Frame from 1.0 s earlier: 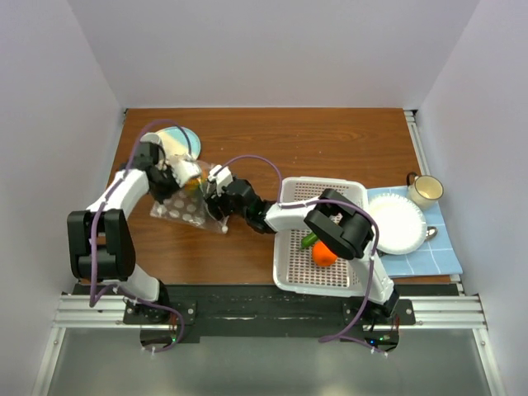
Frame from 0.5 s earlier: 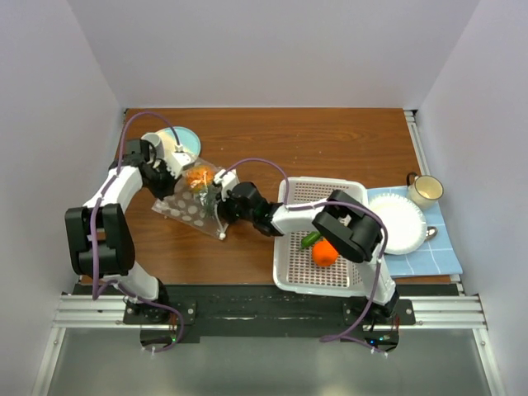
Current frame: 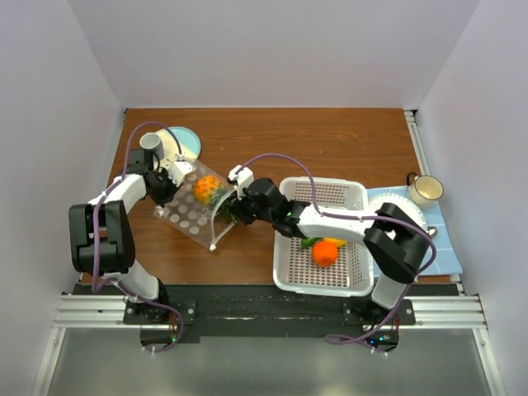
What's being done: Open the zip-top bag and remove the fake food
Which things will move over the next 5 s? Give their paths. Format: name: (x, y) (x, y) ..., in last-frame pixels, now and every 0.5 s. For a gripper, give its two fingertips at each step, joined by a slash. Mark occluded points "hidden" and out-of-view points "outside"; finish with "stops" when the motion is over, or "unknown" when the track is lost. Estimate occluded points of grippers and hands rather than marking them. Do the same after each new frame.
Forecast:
polka-dot zip-top bag: (196, 204) (197, 208) (200, 206) (207, 205) (211, 204) (204, 202) (196, 203) (195, 203) (195, 203) (198, 204) (208, 196)
toy pineapple: (212, 194) (226, 208) (233, 213) (263, 205) (304, 177) hidden (332, 211) stops
dark red toy fruit: hidden (226, 235) (225, 247) (229, 248) (229, 248) (229, 248) (228, 248) (227, 247) hidden hidden hidden
toy orange: (324, 253) (324, 253) (324, 253) (324, 253) (324, 254) (324, 263) (323, 265) (330, 269) (338, 275) stops
yellow toy lemon: (334, 238) (334, 238) (334, 238) (334, 238) (335, 238) (339, 246) (339, 251) stops
dark brown toy fruit: hidden hidden hidden hidden (296, 216) hidden (297, 205) (297, 205) (297, 205) (297, 205) hidden
robot's left gripper: (172, 199)/(172, 199) (170, 202)/(170, 202) (173, 202)/(173, 202) (178, 200)/(178, 200) (177, 201)/(177, 201) (171, 201)/(171, 201) (161, 205)/(161, 205) (160, 205)/(160, 205) (160, 205)/(160, 205) (164, 203)/(164, 203) (166, 177)/(174, 183)
robot's right gripper: (233, 210)/(233, 209) (252, 224)/(252, 224) (261, 223)/(261, 223) (282, 227)/(282, 226) (314, 207)/(323, 203) (273, 206)/(300, 188) (227, 250)/(243, 226) (217, 255)/(231, 231) (224, 251)/(229, 241) (241, 212)/(252, 201) (283, 205)/(296, 198)

